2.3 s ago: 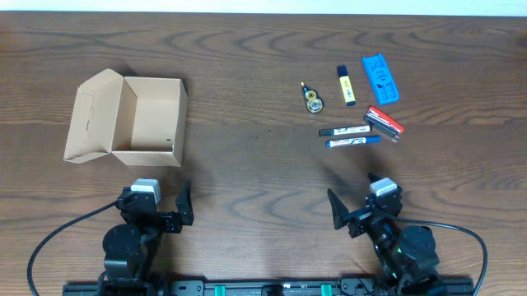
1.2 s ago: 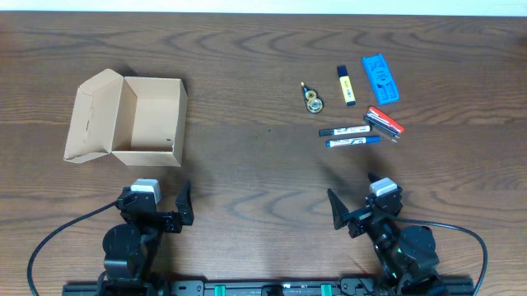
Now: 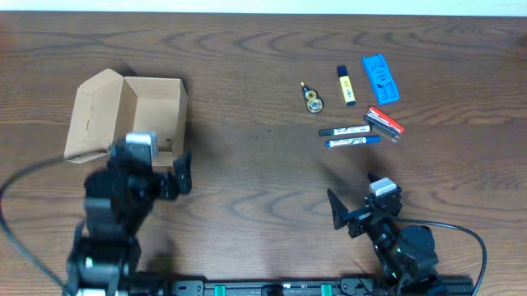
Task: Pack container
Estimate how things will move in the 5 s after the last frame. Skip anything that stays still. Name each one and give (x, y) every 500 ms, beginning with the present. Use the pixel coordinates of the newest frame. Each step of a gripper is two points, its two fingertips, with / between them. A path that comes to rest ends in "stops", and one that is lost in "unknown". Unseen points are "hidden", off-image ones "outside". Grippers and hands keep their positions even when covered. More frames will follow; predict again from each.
open cardboard box: (128, 118) (128, 118) (128, 118) (177, 103) (212, 100) (239, 105) (261, 109) stops
robot's left gripper: (146, 149)/(189, 153) (149, 109)/(190, 110) (159, 129)/(189, 130) (190, 131)/(191, 131) (249, 150)/(249, 151) (254, 136)/(255, 166) (243, 108)/(263, 147) (191, 150)/(227, 179) stops
robot's right gripper: (330, 191)/(367, 175) (329, 191)/(367, 175) (329, 191)/(367, 175) (329, 191)/(367, 175) (329, 191)/(367, 175) (329, 191)/(367, 175) (329, 191)/(367, 175) (329, 191)/(367, 175) (329, 191)/(367, 175) (323, 196)/(358, 179) (319, 198)/(348, 183)

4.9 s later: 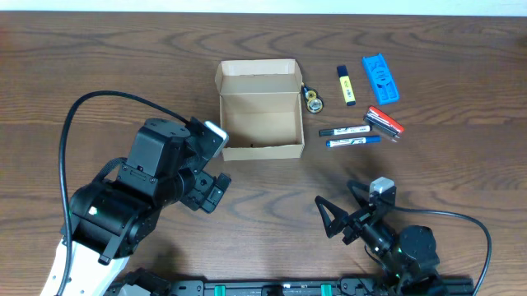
blue whiteboard eraser: (380, 79) (380, 79) (380, 79) (380, 79) (380, 79) (381, 80) (385, 78) (343, 64) (270, 90) (253, 116) (254, 126)
robot's right gripper: (318, 199)/(347, 183) (338, 153)/(376, 144) (371, 89)/(410, 85) (374, 71)/(409, 63) (367, 82)/(400, 75) (372, 82)/(392, 78) (375, 84)/(391, 83) (351, 48)/(370, 42) (262, 106)/(272, 88) (255, 126)/(260, 108) (256, 136)/(259, 119)

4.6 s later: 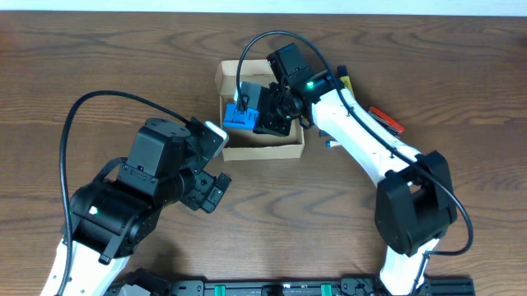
blue whiteboard eraser: (252, 119) (254, 127) (256, 135) stops
red and black stapler: (384, 123) (384, 123) (384, 123) (384, 123) (384, 123) (384, 123) (384, 123) (384, 123) (385, 122) (385, 120) (375, 91)
robot's right gripper: (255, 128)/(259, 111) (256, 137)/(259, 120) (254, 144)/(258, 119) (268, 98)/(281, 69) (322, 82)/(347, 61) (377, 96)/(408, 89) (379, 117)/(405, 110) (377, 122)/(401, 114) (379, 126)/(394, 120) (382, 124)/(390, 121) (379, 114)/(386, 112)

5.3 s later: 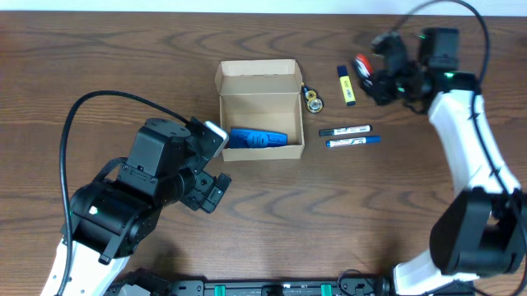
red and black stapler: (369, 76) (272, 86) hidden hidden (259, 117) stops
robot's right gripper: (357, 79)/(365, 75) (264, 99)/(269, 90) (257, 118)/(258, 109) (253, 119)/(254, 109) (252, 123)/(254, 104) (253, 112)/(258, 89) (303, 93)/(318, 69) (341, 90)/(364, 72) (336, 96)/(371, 78) (331, 93)/(364, 80) (334, 93)/(365, 84)

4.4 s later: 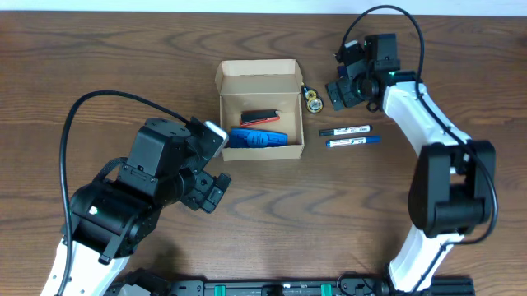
yellow highlighter with dark cap: (346, 86) (346, 86) (346, 86) (345, 86) (342, 88) (345, 71) (321, 75) (296, 108) (291, 123) stops
robot's right gripper: (330, 93)/(363, 79) (334, 93)/(366, 83) (332, 93)/(360, 85) (336, 91)/(352, 87) (341, 90)/(348, 89) (349, 74)/(356, 73) (314, 85)/(322, 84) (286, 112)/(294, 113) (289, 124)/(296, 125) (291, 123)/(298, 123) (285, 122)/(301, 124)

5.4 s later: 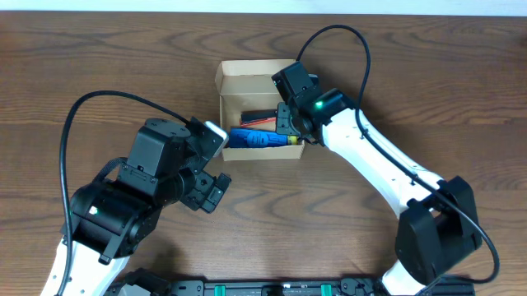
correction tape dispenser: hidden hidden (312, 99) hidden hidden (310, 99) (315, 88) (321, 75) (318, 70) (280, 99) (250, 123)
robot's right gripper: (283, 121)/(302, 123) (312, 86)/(343, 82) (326, 91)/(369, 81) (312, 99)/(345, 83) (304, 104)/(333, 87) (303, 106)/(327, 92) (308, 104)/(322, 95) (310, 103)/(322, 97) (323, 69)/(338, 62) (268, 109)/(279, 95) (257, 137)/(261, 120)

